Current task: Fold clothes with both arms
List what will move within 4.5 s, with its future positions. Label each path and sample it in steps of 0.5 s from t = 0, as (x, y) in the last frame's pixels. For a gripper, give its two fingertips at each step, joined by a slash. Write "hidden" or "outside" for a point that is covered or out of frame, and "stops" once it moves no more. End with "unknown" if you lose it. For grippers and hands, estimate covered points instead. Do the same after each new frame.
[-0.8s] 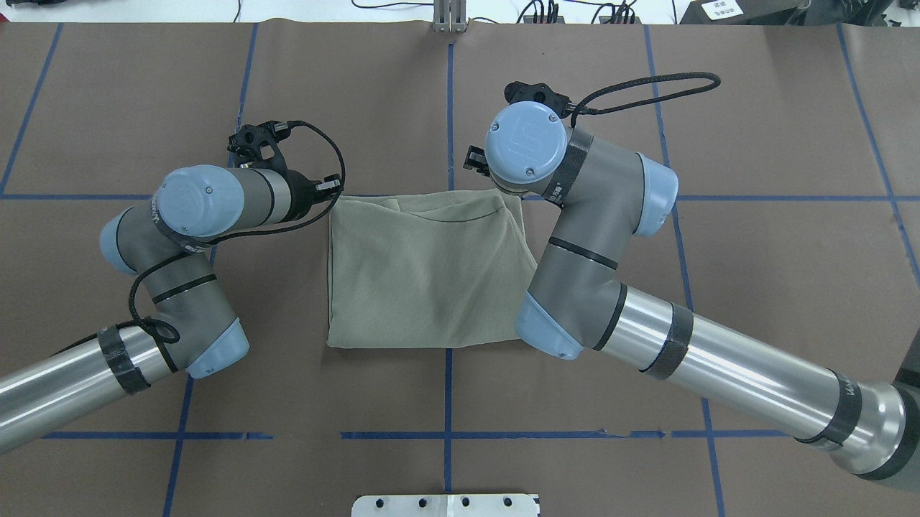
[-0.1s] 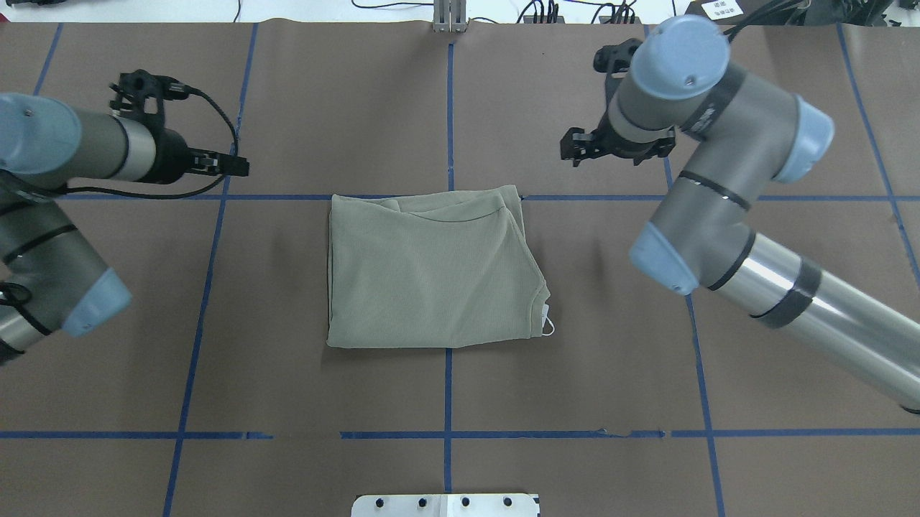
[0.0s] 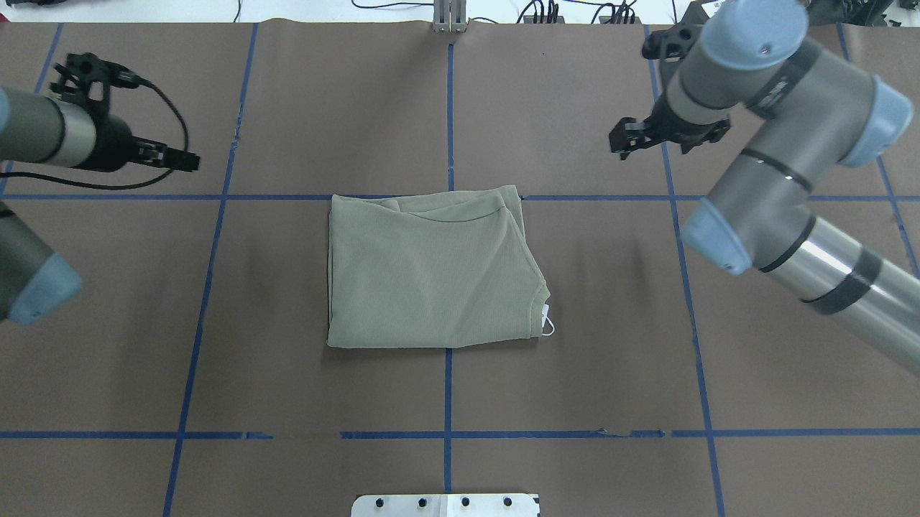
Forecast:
robot's left gripper: (145, 149)/(194, 162) outside outside outside outside stops
robot's right gripper: (625, 154)/(681, 148) (859, 145)/(914, 127) outside outside outside outside stops

